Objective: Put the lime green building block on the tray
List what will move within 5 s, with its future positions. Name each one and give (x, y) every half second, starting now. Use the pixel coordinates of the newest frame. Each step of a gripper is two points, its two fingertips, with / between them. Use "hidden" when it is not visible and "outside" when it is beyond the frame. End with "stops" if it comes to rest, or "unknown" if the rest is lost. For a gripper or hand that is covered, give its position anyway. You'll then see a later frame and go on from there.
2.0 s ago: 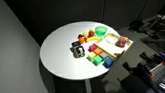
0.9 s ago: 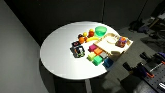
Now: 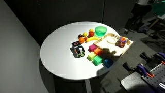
gripper: (132, 29)/(126, 34) (125, 34)/(118, 39) (121, 36)/(114, 40) (121, 36)/(114, 41) (121, 37)/(114, 42) (116, 42)/(110, 47) (110, 47)/(104, 53) (104, 50)/(98, 56) (99, 50)/(93, 56) (97, 52)/(91, 57) (96, 52)/(90, 58)

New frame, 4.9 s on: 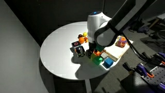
lime green block: (92, 56) (92, 56) (91, 56) (90, 56) (93, 52) (98, 47) (104, 43) (108, 42) (110, 43) (111, 44) (111, 44)
gripper: (96, 52)/(90, 58) (95, 53)/(89, 59) (94, 55)/(90, 59) (93, 54)/(90, 57) (95, 49)/(92, 53) (102, 44)/(98, 47) (108, 41)/(104, 43) (112, 37)/(107, 39) (114, 33)/(106, 36) (115, 31)/(107, 33) (122, 28)/(113, 31)

